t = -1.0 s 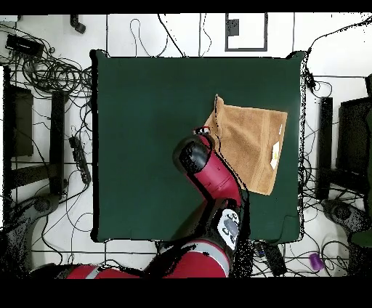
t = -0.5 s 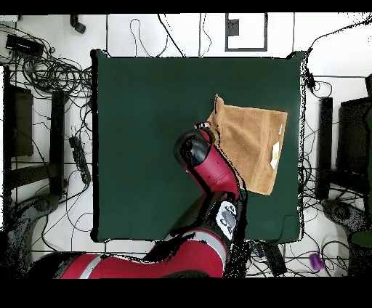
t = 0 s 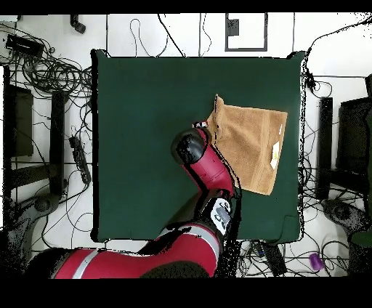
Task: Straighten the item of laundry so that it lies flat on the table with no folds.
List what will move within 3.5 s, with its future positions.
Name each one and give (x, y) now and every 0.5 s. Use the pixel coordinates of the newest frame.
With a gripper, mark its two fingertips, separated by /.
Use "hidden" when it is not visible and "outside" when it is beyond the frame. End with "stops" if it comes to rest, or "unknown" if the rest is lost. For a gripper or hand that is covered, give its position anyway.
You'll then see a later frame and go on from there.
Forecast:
gripper: (205, 126)/(207, 137) (197, 125)/(199, 136) (192, 122)/(194, 133) (193, 122)/(195, 133) (200, 131)/(201, 142) (203, 142)/(204, 153) (200, 146)/(202, 156) (198, 144)/(201, 154)

